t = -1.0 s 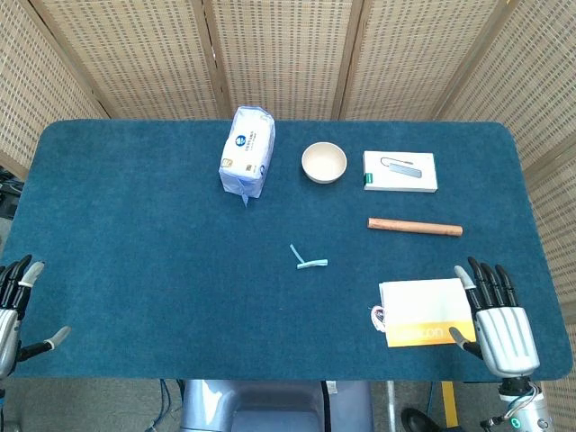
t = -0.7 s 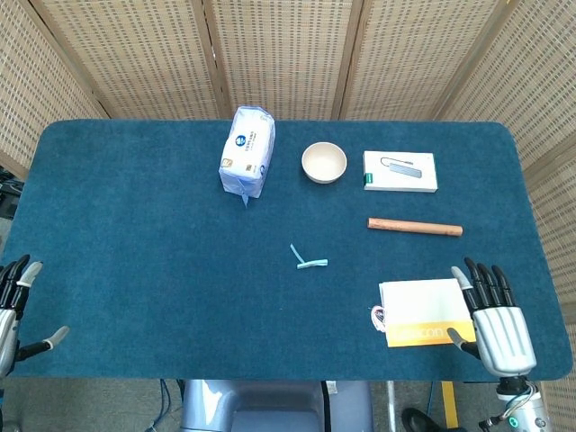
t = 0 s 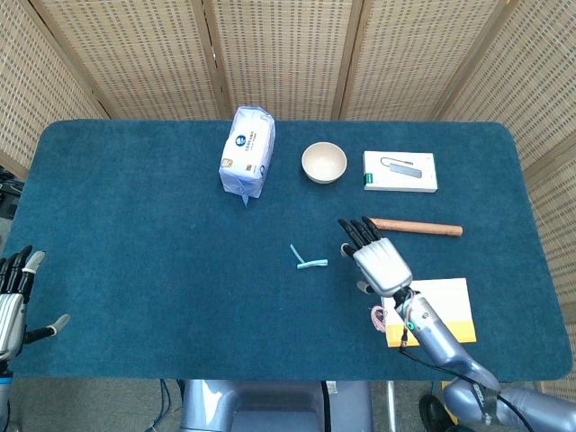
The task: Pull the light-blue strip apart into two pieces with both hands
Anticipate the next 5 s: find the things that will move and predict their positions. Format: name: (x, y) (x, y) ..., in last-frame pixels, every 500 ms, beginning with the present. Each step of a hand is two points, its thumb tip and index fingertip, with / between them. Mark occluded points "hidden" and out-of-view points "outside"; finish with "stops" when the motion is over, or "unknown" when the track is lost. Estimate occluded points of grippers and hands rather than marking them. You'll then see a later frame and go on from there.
light-blue strip piece: (312, 264) (312, 264) (312, 264) (312, 264) (311, 267) (293, 266) (275, 266) stops
light-blue strip piece: (297, 254) (297, 254) (297, 254) (297, 254) (295, 260) (277, 261) (258, 262) stops
left robot hand: (68, 316)/(43, 253) (70, 312)/(45, 248) (71, 311)/(47, 248) (71, 311)/(47, 248) (71, 311)/(47, 248) (96, 275)/(93, 217) (193, 245)/(206, 206) (226, 257)/(234, 232) (238, 262)/(246, 242) (249, 261)/(255, 247) (254, 257)/(256, 253)
right robot hand: (359, 284)/(344, 252) (328, 267)/(318, 244) (324, 267)/(317, 252) (320, 266)/(316, 259) (319, 266)/(315, 261) (301, 265)/(297, 259) (283, 264)/(278, 258) stops

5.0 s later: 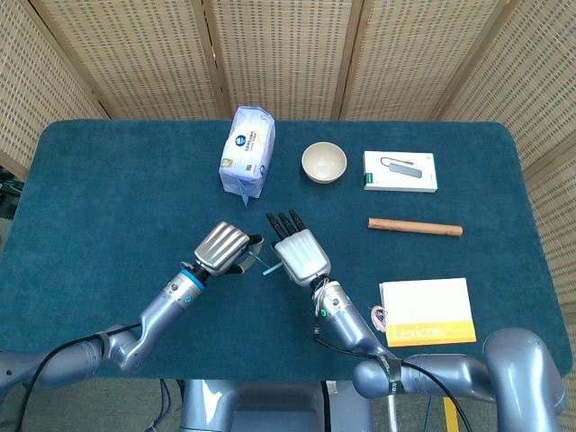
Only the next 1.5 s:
light-blue strip piece: (276, 266) (277, 264) (293, 258) (300, 261)
light-blue strip piece: (259, 260) (260, 257) (209, 247) (201, 255)
left robot hand: (254, 257)/(256, 253) (253, 257)/(255, 252) (196, 245)/(200, 232) (168, 250)/(184, 200)
right robot hand: (284, 264)/(280, 258) (286, 262)/(282, 257) (303, 258)/(296, 243) (313, 266)/(294, 213)

